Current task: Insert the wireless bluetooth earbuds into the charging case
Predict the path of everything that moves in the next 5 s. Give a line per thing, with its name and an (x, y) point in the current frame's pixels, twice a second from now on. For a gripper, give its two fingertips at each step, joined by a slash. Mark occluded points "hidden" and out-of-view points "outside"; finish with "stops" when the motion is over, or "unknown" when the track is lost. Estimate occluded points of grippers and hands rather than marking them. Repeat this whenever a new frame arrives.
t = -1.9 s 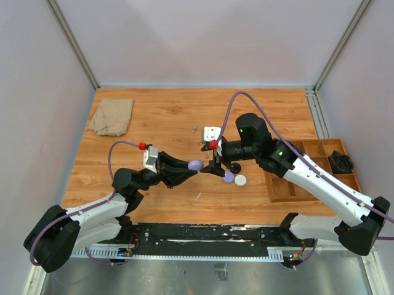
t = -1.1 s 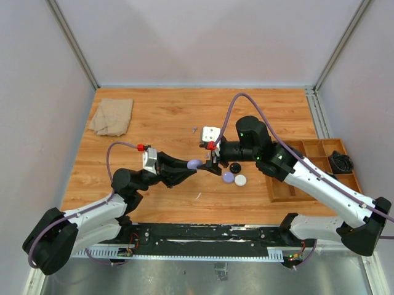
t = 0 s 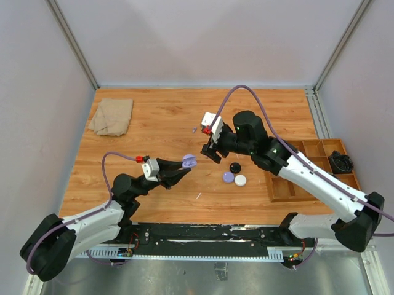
lavender charging case: (190, 162) (179, 153) (177, 152) stops
robot's left gripper: (188, 163)/(191, 168) (178, 155)/(181, 160) stops
robot's right gripper: (201, 151)/(208, 135) (206, 150)/(213, 138) (199, 148)/(205, 138) (198, 158)/(202, 150) (201, 162)/(206, 155) (207, 165)/(212, 160) (206, 158)/(210, 153) (205, 161)/(208, 155) (206, 162)/(208, 157) stops

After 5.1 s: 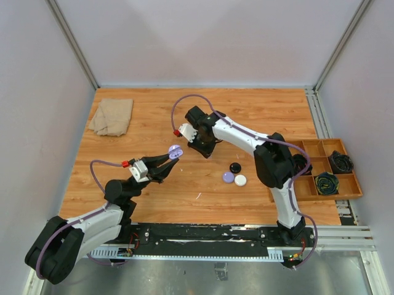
lavender charging case: (175, 151) (175, 151) (174, 151) (174, 151) (173, 151) (173, 151) (173, 150) (172, 150) (168, 145) (162, 141) (162, 141)
lavender earbud: hidden hidden (196, 147) (190, 147) (180, 150) (176, 151) (175, 151) (174, 151) (170, 145) (165, 141) (166, 141)
robot's left gripper: (175, 154)/(178, 158) (174, 152)/(177, 157) (174, 152)/(177, 157) (174, 153)/(177, 157) (174, 153)/(177, 158) (174, 153)/(177, 158) (174, 153)/(177, 157) (173, 152)/(176, 157) (169, 148)/(173, 152) (162, 143)/(166, 146) (163, 144)/(167, 146)
robot's right gripper: (206, 157)/(207, 155) (203, 147)/(205, 145) (198, 147)/(200, 144) (186, 151)/(187, 148) (177, 152)/(178, 149) (174, 153)/(175, 150) (175, 152)/(176, 149) (175, 155)/(178, 146) (181, 145)/(188, 130) (196, 128)/(206, 119) (193, 127)/(202, 124)

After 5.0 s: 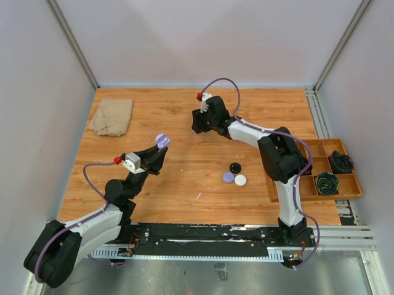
lavender earbud: (195, 130) hidden (194, 131) (198, 142) (206, 163) (209, 170) (209, 171) (209, 171) (209, 172) (209, 171) (209, 166)
robot's right gripper: (193, 128)/(201, 124) (192, 127)/(197, 127) (193, 128)/(196, 128) (197, 139)/(199, 139) (204, 161)/(206, 160) (205, 170)/(210, 167) (205, 169)/(212, 164) (204, 172)/(211, 167) (204, 173)/(211, 168) (206, 171)/(207, 170) (206, 163)/(208, 162)

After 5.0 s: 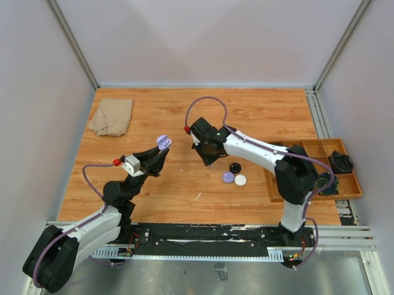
lavender charging case: (164, 143) (166, 144) (168, 146) (170, 149) (171, 149) (171, 149) (173, 150) (179, 158) (182, 163) (183, 163) (184, 160)
lavender earbud: (167, 143) (169, 144) hidden hidden hidden hidden (177, 152) (182, 159) hidden hidden hidden
lavender earbud: (209, 166) hidden hidden hidden hidden hidden (172, 154) (177, 160) (180, 165) (180, 166) hidden
robot's left gripper: (164, 145)/(168, 148) (166, 146)/(170, 150) (170, 149)/(173, 153) (171, 150)/(174, 154) (171, 150)/(175, 155) (171, 151)/(175, 155) (172, 151)/(175, 155) (178, 159)/(181, 164) (183, 166)/(185, 171) (183, 164)/(185, 169) (184, 158)/(186, 162)
robot's right gripper: (206, 164)/(208, 162) (199, 145)/(201, 143) (183, 143)/(184, 141) (169, 145)/(171, 143) (167, 147)/(169, 144) (168, 150)/(170, 148) (169, 156)/(176, 145) (179, 165)/(186, 140) (182, 179)/(182, 153) (185, 184)/(183, 158) (192, 179)/(194, 153)

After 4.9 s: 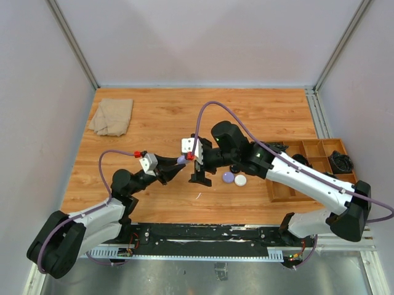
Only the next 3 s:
lavender charging case: (183, 160) (190, 162) (206, 174) (215, 179) stops
robot's left gripper: (183, 159)/(185, 164) (190, 165)/(192, 167) (204, 180)/(207, 179) (209, 184)/(216, 183) (192, 177)/(208, 175) (145, 153)/(166, 147) (116, 152)/(136, 143)
robot's right gripper: (189, 181)/(189, 154) (209, 174)/(221, 152) (223, 168)/(242, 150) (225, 166)/(244, 149) (226, 166)/(246, 150) (243, 159)/(268, 150) (278, 155)/(306, 154)

